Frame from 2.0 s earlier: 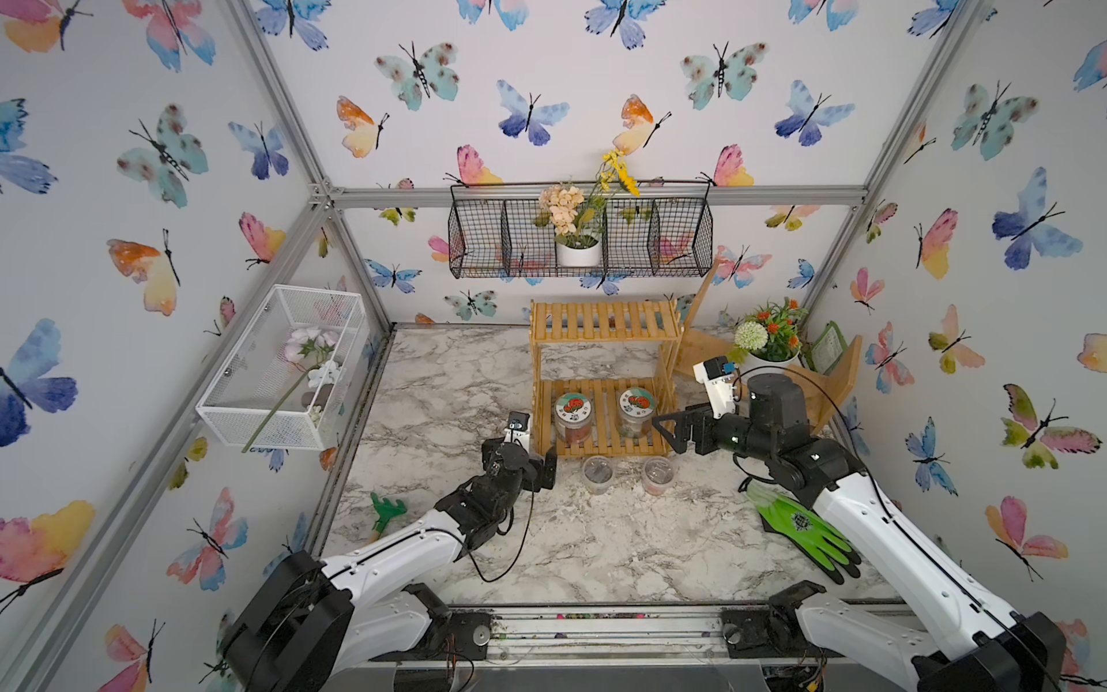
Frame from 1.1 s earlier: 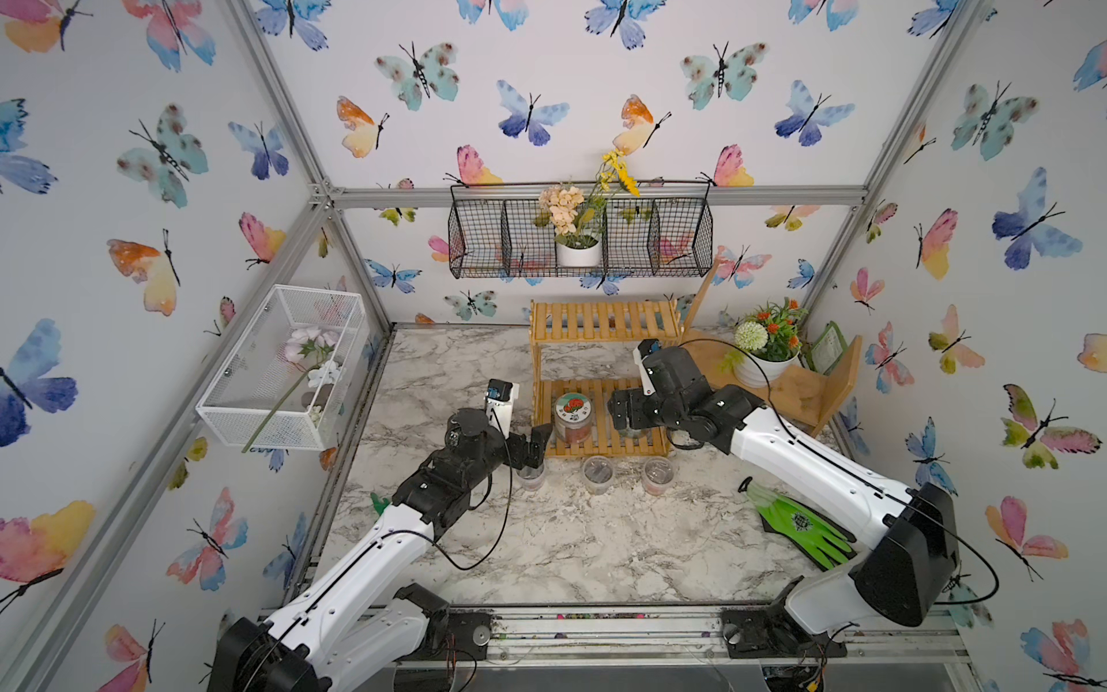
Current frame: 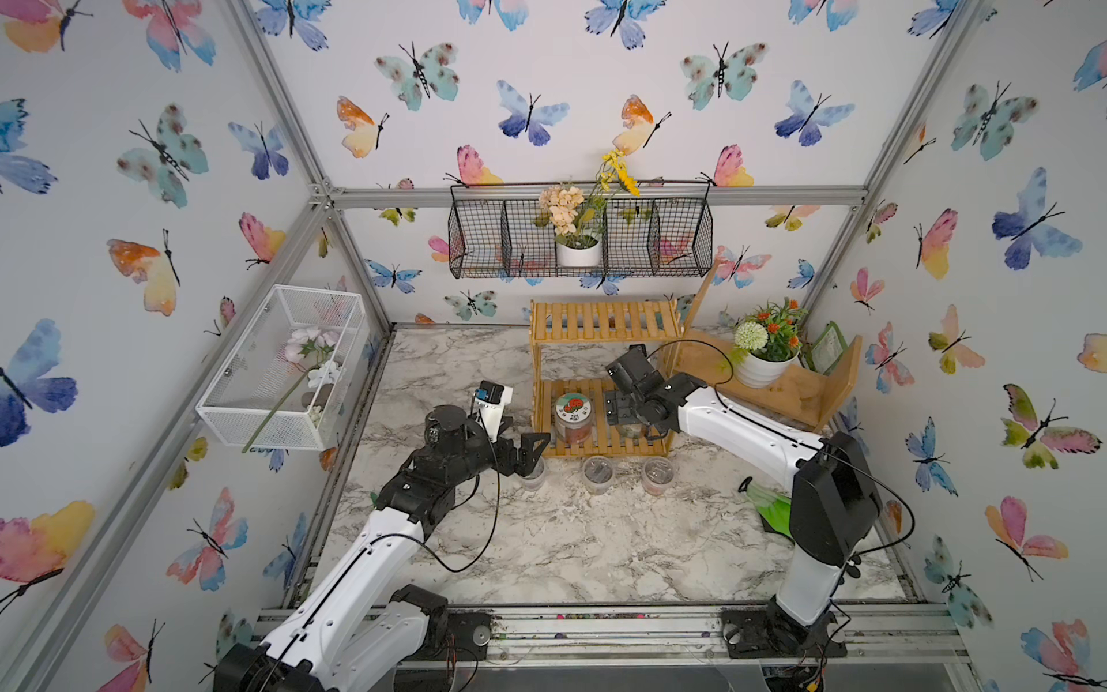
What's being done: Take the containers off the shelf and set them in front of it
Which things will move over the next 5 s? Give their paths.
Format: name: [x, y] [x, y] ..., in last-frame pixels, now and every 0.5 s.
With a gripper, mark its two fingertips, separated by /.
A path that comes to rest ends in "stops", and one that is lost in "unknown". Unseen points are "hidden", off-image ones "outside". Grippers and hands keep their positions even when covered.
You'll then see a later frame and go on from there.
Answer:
robot's right gripper: [613, 401]/[656, 399] [615, 403]/[657, 402] [611, 404]/[653, 405] [610, 401]/[651, 403] [610, 398]/[646, 399] [608, 399]/[644, 399] [610, 396]/[648, 394] [596, 412]/[636, 404] [595, 470]/[635, 456] [624, 505]/[666, 495] [643, 514]/[685, 510]

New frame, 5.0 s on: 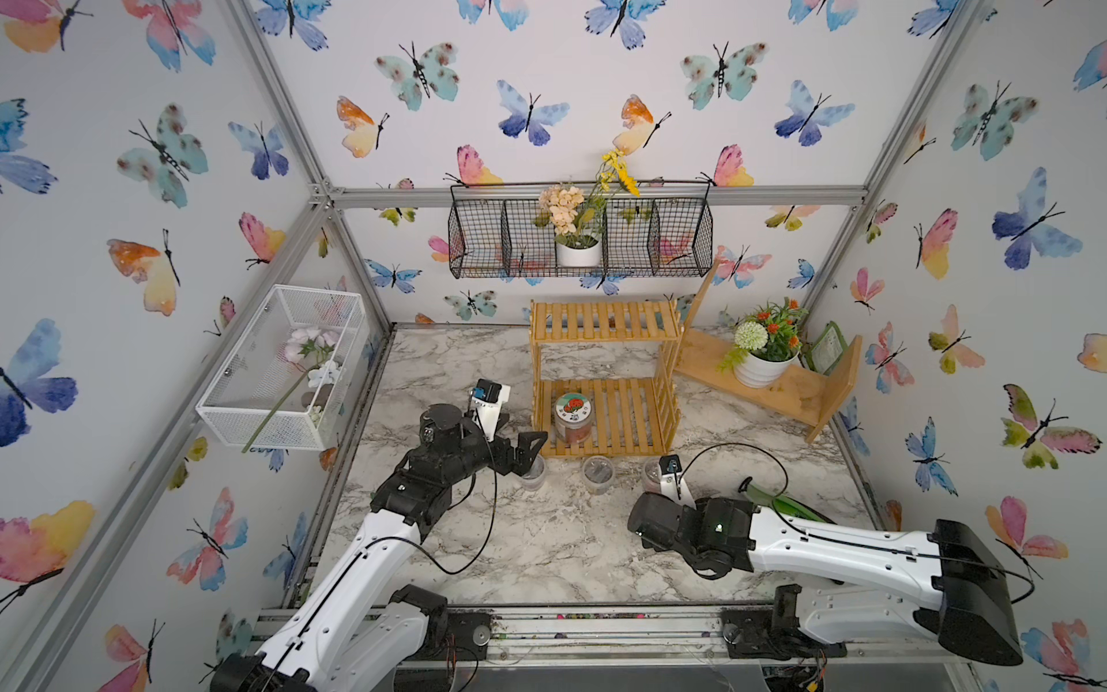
robot's left gripper: [509, 417]/[546, 435] [511, 419]/[548, 437] [511, 420]/[548, 438] [522, 410]/[559, 432] [552, 396]/[594, 418] [562, 390]/[607, 403] [561, 394]/[606, 398] [554, 404]/[598, 404] [552, 409]/[594, 408] stops
robot's right gripper: [643, 514]/[685, 510] [644, 512]/[685, 510] [641, 511]/[686, 509] [633, 495]/[680, 493] [650, 463]/[696, 464] [657, 450]/[694, 451] [662, 445]/[695, 446] stops

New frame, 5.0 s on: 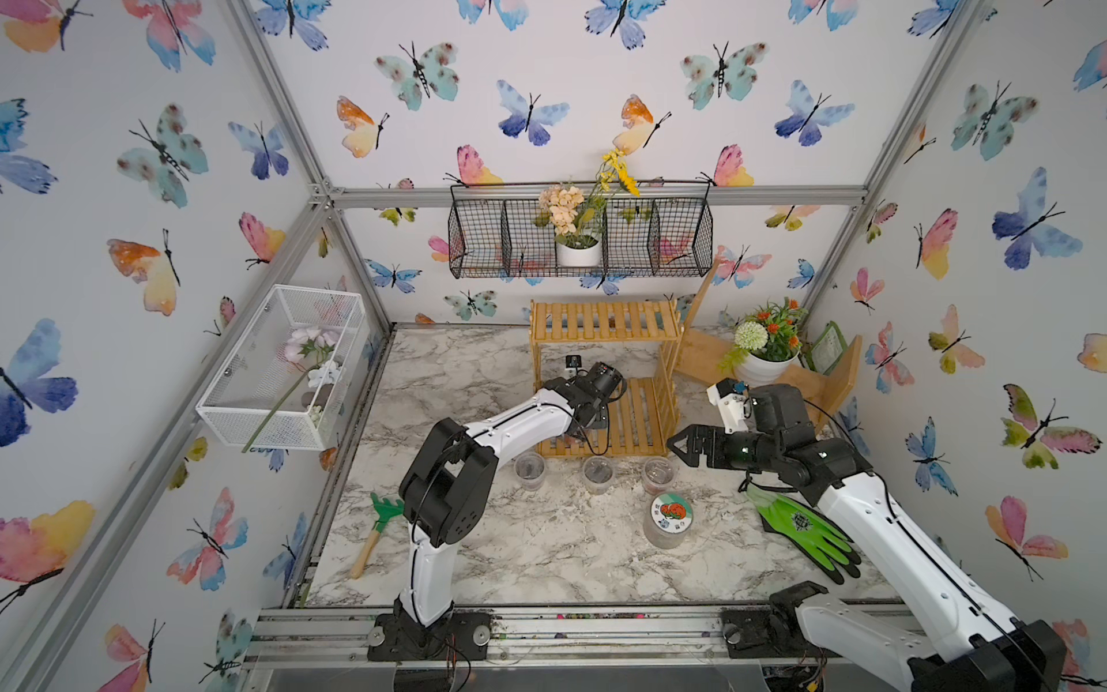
robot's left gripper: [553, 413]/[590, 412] [553, 403]/[592, 404] [563, 409]/[605, 415] [576, 454]/[619, 470] [576, 487]/[617, 508] [577, 493]/[617, 513] [578, 499]/[617, 520] [576, 500]/[619, 522] [577, 488]/[622, 511] [529, 430]/[580, 443] [454, 414]/[505, 415]
robot's right gripper: [669, 442]/[701, 444] [668, 441]/[700, 443] [668, 444]/[700, 446] [667, 445]/[698, 447] [667, 450]/[698, 452] [668, 450]/[699, 452] [670, 455]/[701, 457] [670, 456]/[701, 458] [670, 456]/[702, 458] [683, 426]/[721, 428] [704, 394]/[746, 399]

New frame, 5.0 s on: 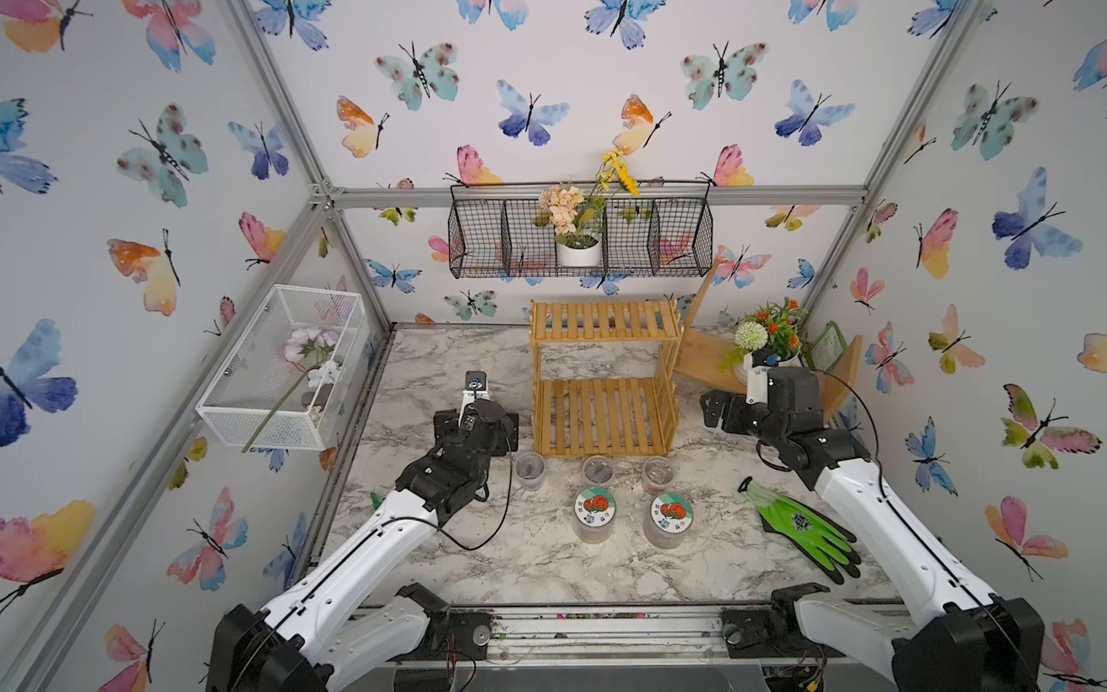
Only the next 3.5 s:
robot's left gripper: [457, 413]/[508, 415] [428, 423]/[476, 419] [420, 430]/[467, 425] stops
robot's right gripper: [703, 396]/[744, 401] [718, 404]/[763, 408] [721, 412]/[765, 416] [725, 399]/[772, 402] [730, 400]/[777, 404] [724, 424]/[769, 428] stops

